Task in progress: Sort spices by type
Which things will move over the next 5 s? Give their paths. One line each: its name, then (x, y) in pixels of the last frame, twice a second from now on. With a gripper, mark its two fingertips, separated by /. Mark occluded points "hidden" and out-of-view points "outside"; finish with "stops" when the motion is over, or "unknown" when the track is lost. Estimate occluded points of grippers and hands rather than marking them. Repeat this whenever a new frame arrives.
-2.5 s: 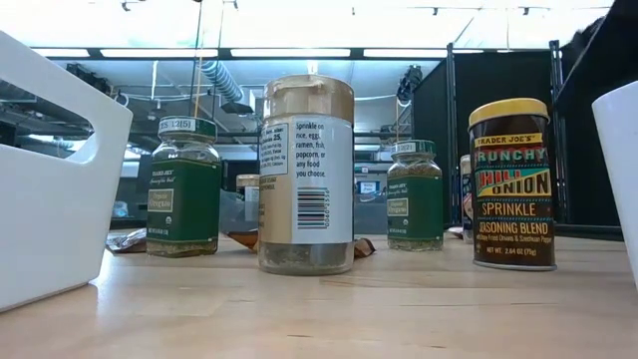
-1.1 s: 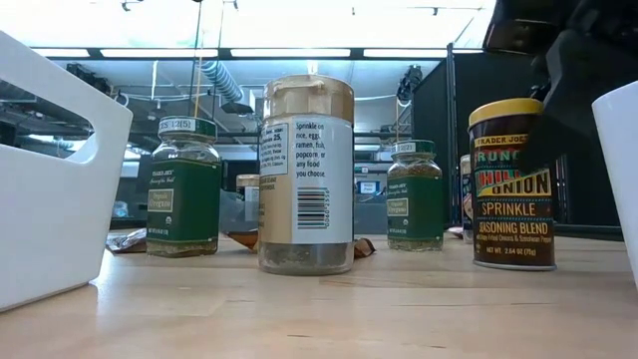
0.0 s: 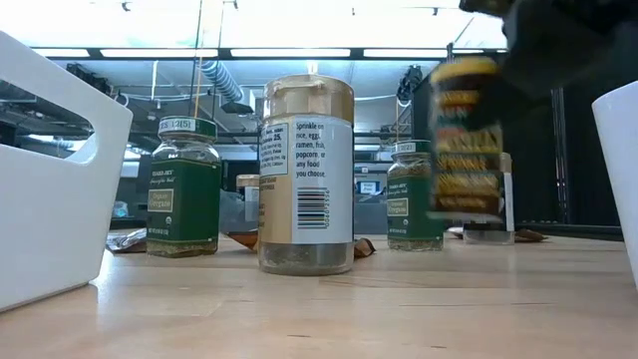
brown chili onion seasoning can with yellow lid: (467, 140) (398, 63) (345, 13) (319, 0) (315, 0) (315, 0) (315, 0) (316, 0) (316, 0) hidden hidden
robot's right gripper: (463, 126)/(456, 139) (390, 37)/(388, 54) outside outside outside outside outside outside outside/(353, 12) (380, 6)/(378, 26) outside/(374, 21)

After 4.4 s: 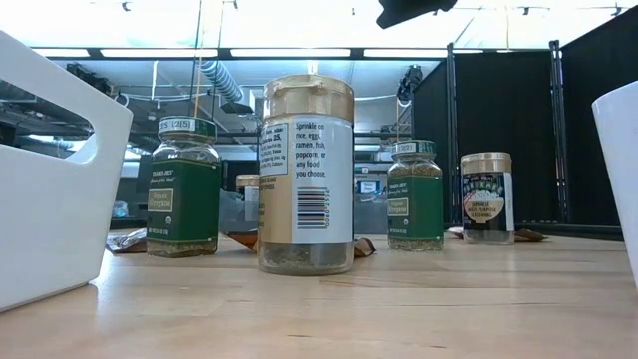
robot's right gripper: (379, 7)/(377, 27) outside/(376, 23) outside/(374, 20) outside/(375, 20) outside/(375, 20) outside/(375, 21) (367, 2)/(371, 27) (367, 3)/(370, 28) (343, 3)/(346, 33) outside/(305, 27) (277, 23)/(286, 82)

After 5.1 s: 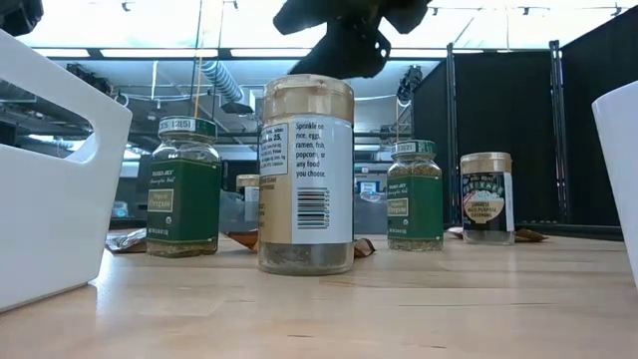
seasoning jar with tan lid: (307, 176) (307, 176) (309, 175) (298, 130) (284, 80) (296, 131) (290, 176) (297, 196) stops
robot's right gripper: (275, 31)/(285, 87) (277, 101)/(288, 132) (286, 118)/(294, 140) (277, 59)/(291, 91) (273, 49)/(293, 60) (291, 116)/(310, 119) (277, 159)/(295, 162) (284, 181)/(303, 182) (293, 124)/(308, 128) (377, 48)/(367, 67) (409, 114)/(380, 125)

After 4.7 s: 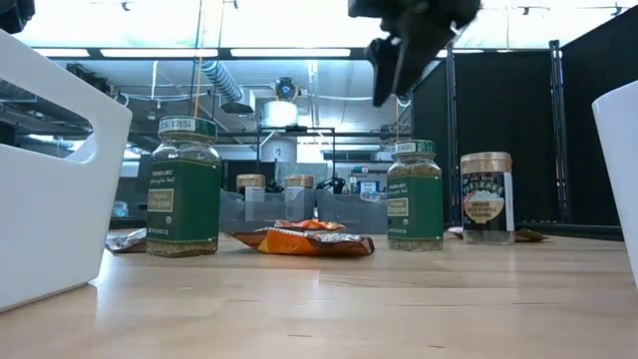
green oregano jar: (415, 196) (415, 196) (412, 196) (452, 214) (486, 229) (486, 229) (490, 229) (453, 176) hidden hidden hidden
robot's right gripper: (399, 93)/(377, 106) (413, 129)/(385, 139) (413, 153)/(389, 158) (408, 158)/(399, 160) (436, 154)/(431, 159) (437, 189)/(432, 197) (438, 242)/(434, 239) (398, 190)/(399, 189) (404, 4)/(413, 23) outside outside

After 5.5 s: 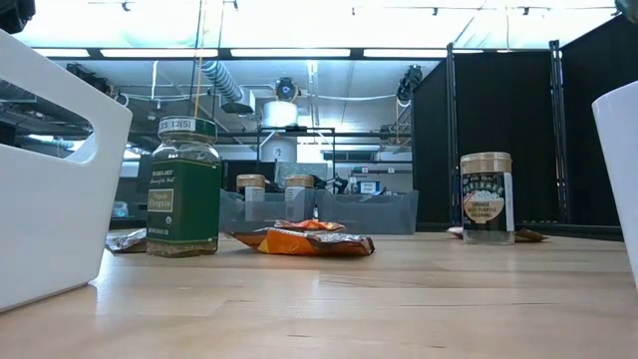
robot's right gripper: outside outside outside outside outside outside outside outside (135, 37)/(183, 75) (141, 123)/(186, 144) (154, 138)/(179, 151)

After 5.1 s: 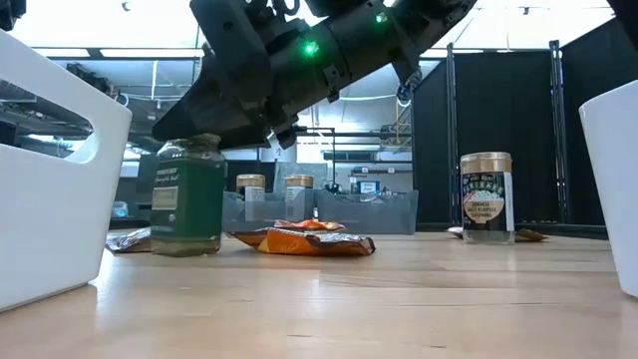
green oregano jar: (188, 187) (253, 0) hidden hidden hidden hidden hidden hidden hidden hidden hidden
robot's right gripper: (155, 130)/(180, 144) outside outside outside outside outside outside outside outside outside/(524, 6) (485, 74)/(526, 77)

